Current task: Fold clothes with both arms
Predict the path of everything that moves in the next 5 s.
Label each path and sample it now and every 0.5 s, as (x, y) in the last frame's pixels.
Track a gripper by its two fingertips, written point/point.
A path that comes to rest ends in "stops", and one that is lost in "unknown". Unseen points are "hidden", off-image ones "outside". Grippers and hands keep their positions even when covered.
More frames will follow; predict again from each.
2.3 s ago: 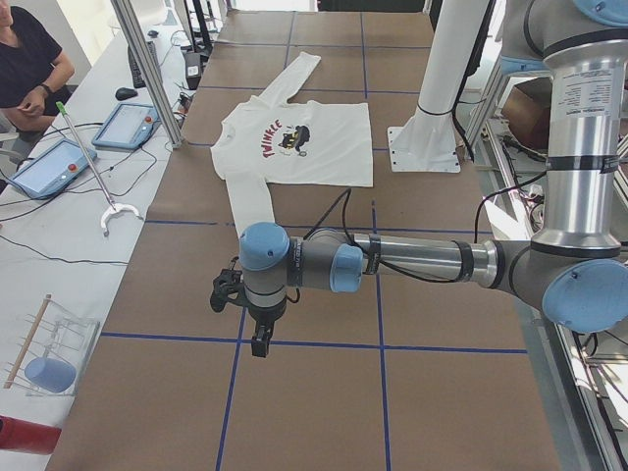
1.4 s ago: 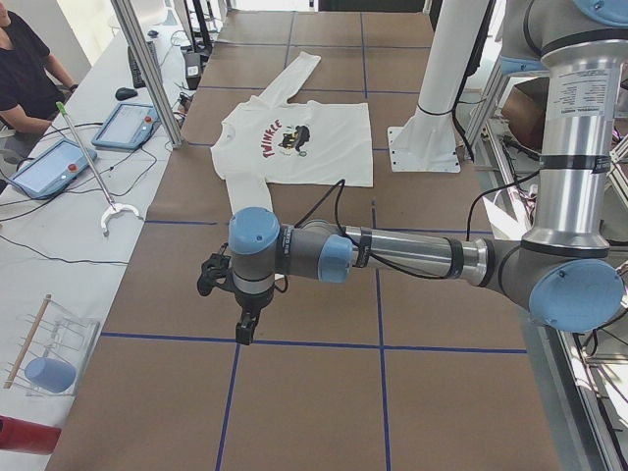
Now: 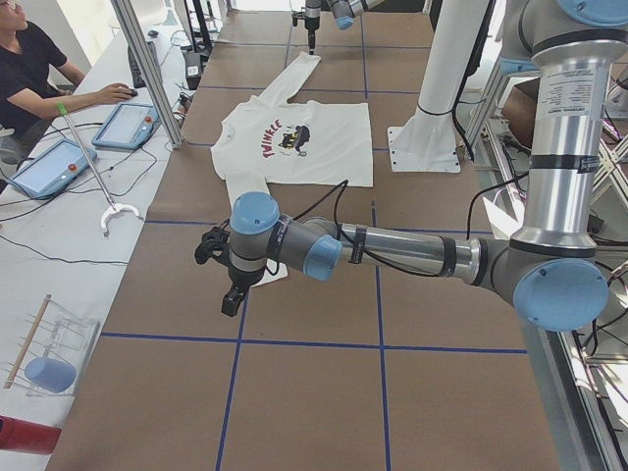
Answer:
robot's left gripper: (233, 312)/(251, 283) (233, 310)/(251, 281) (233, 310)/(251, 282) (233, 311)/(251, 282) (233, 311)/(251, 282) (233, 312)/(251, 283) (233, 313)/(251, 284) (234, 319)/(251, 290) (233, 322)/(251, 292) (232, 318)/(248, 288) (249, 286)/(256, 259)
robot's right gripper: (312, 55)/(311, 47) (313, 58)/(312, 50) (312, 59)/(311, 54) (309, 58)/(309, 57) (303, 57)/(303, 57) (284, 61)/(284, 61) (263, 81)/(263, 81) (277, 123)/(277, 123) (292, 146)/(292, 146) (297, 154)/(296, 149) (286, 135)/(290, 124)

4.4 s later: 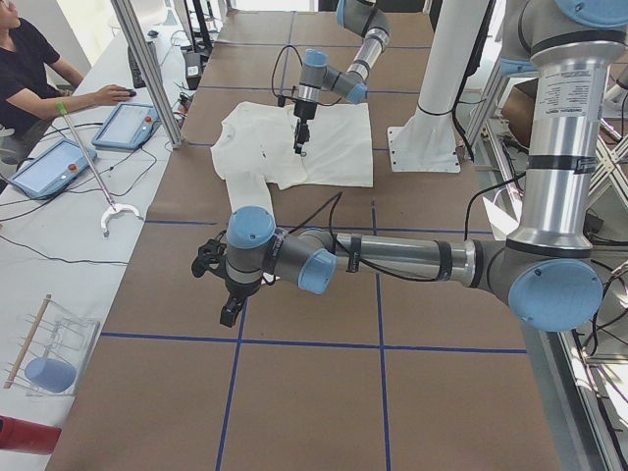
robot's left gripper: (232, 320)/(249, 291) (246, 290)/(254, 262) (265, 273)/(266, 248) (268, 283)/(268, 259) (269, 289)/(269, 266) (270, 288)/(270, 268) (269, 278)/(269, 275) (268, 268)/(268, 268) (265, 231)/(265, 230) (259, 155)/(258, 154) (283, 96)/(283, 95)
robot's right gripper: (297, 154)/(296, 150) (288, 139)/(291, 129) (288, 102)/(291, 91) (291, 80)/(293, 68) (292, 76)/(293, 64) (292, 76)/(294, 64) (292, 76)/(294, 64) (293, 74)/(294, 63) (297, 64)/(298, 52) (304, 53)/(304, 41) (304, 52)/(305, 41)

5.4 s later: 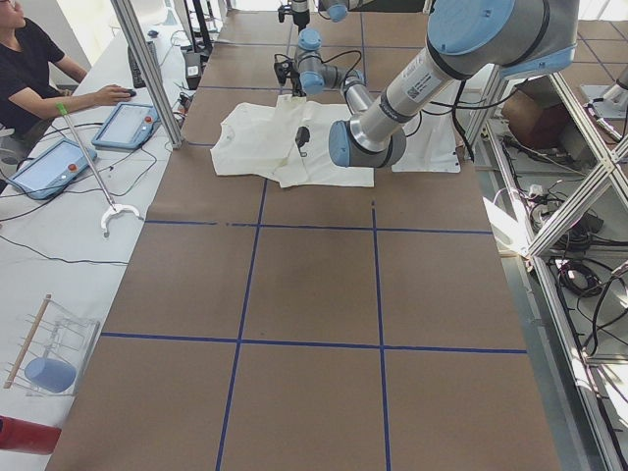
robot's left gripper: (295, 95)/(294, 95) (303, 95)/(301, 91) (302, 108)/(300, 89) (306, 128)/(307, 109) (313, 134)/(314, 114) (313, 134)/(315, 113) (313, 132)/(315, 111) (313, 134)/(315, 113) (316, 144)/(316, 124) (344, 169)/(337, 149) (373, 184)/(364, 167)
robot's right gripper: (304, 52)/(304, 41) (302, 53)/(303, 43) (299, 56)/(300, 46) (308, 77)/(312, 68) (342, 102)/(345, 93) (357, 108)/(359, 98) (360, 109)/(362, 100) (360, 107)/(361, 106) (361, 104)/(361, 104) (361, 100)/(361, 100) (361, 99)/(361, 99)

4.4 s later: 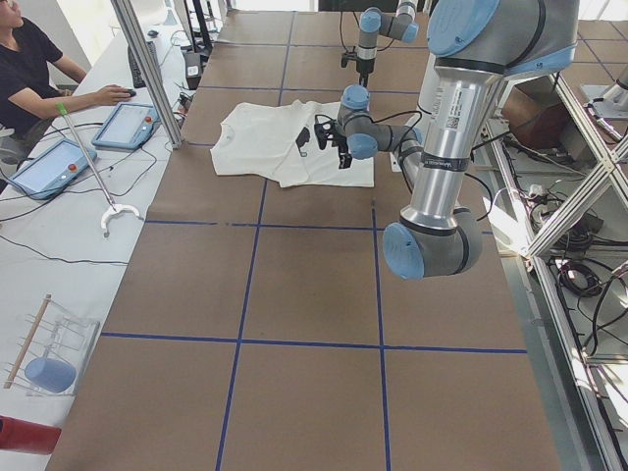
white long-sleeved shirt: (293, 143) (293, 143) (293, 142) (293, 142) (293, 142) (293, 141) (300, 141) (311, 140) (323, 139) (312, 140) (301, 142)
robot's left gripper: (339, 168)/(333, 147) (372, 183)/(362, 166) (375, 188)/(366, 173) (374, 191)/(366, 178) (372, 190)/(367, 182) (370, 184)/(370, 183) (375, 169)/(374, 168) (397, 155)/(397, 154) (402, 149)/(402, 149) (368, 140)/(368, 139) (329, 147)/(329, 146)
robot's right gripper: (362, 100)/(362, 100) (361, 99)/(361, 99) (361, 99)/(361, 99) (361, 99)/(361, 99) (361, 99)/(361, 99) (361, 99)/(361, 99) (367, 92)/(367, 92) (382, 82)/(382, 82) (384, 80)/(384, 80) (349, 81)/(349, 81) (308, 80)/(308, 80)

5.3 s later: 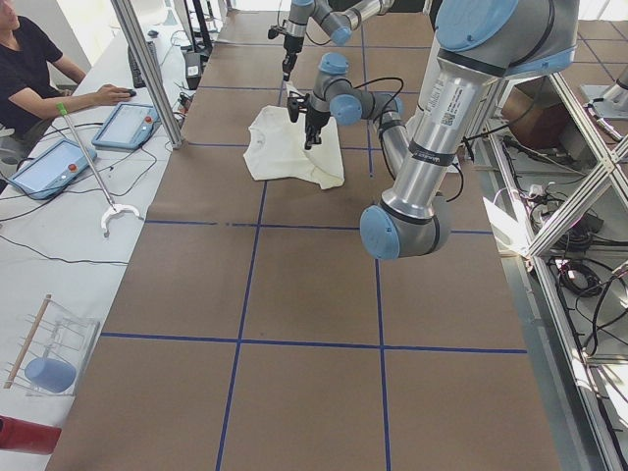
white long-sleeved shirt: (294, 142) (291, 143) (287, 144) (286, 145) (286, 146) (286, 146) (286, 146) (286, 146) (286, 146) (307, 136) (328, 125)
robot's left gripper: (309, 149)/(309, 148) (271, 165)/(270, 164) (256, 174)/(256, 173) (253, 175)/(253, 174) (253, 174)/(253, 171) (255, 181)/(253, 165) (256, 179)/(253, 160) (256, 178)/(253, 159) (257, 176)/(254, 157) (258, 175)/(255, 156) (269, 170)/(265, 150)
robot's right gripper: (288, 81)/(288, 81) (274, 85)/(274, 85) (264, 89)/(265, 89) (259, 92)/(259, 92) (258, 93)/(258, 93) (264, 95)/(270, 90) (302, 100)/(307, 92) (316, 107)/(319, 98) (318, 106)/(319, 105) (335, 100)/(335, 99) (387, 98)/(386, 97)

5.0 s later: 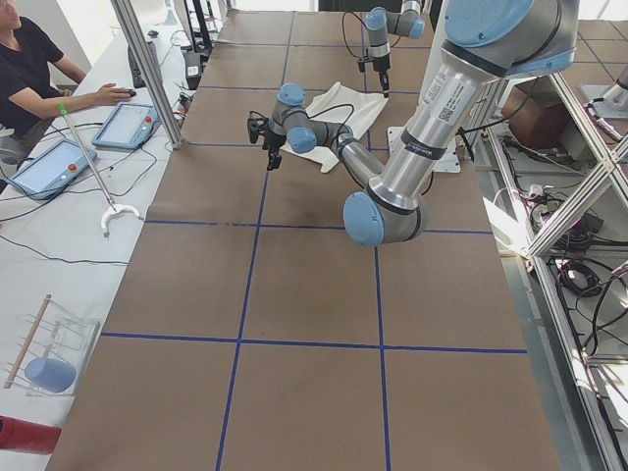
white long-sleeved shirt: (329, 125) (333, 125) (333, 125) (332, 125) (330, 125) (328, 125) (311, 132) (291, 141) (287, 142) stops
robot's left gripper: (270, 169)/(266, 150) (298, 161)/(292, 142) (333, 164)/(324, 148) (338, 166)/(329, 153) (333, 164)/(329, 158) (320, 159)/(320, 158) (277, 162)/(277, 161) (240, 156)/(240, 155) (233, 150)/(232, 146) (220, 162)/(218, 144) (239, 162)/(237, 142)
robot's right gripper: (387, 98)/(387, 97) (387, 100)/(385, 94) (356, 87)/(355, 83) (349, 84)/(349, 80) (348, 83)/(348, 79) (347, 83)/(348, 79) (347, 83)/(347, 79) (344, 84)/(345, 79) (343, 84)/(344, 80) (340, 87)/(341, 81) (332, 103)/(333, 94)

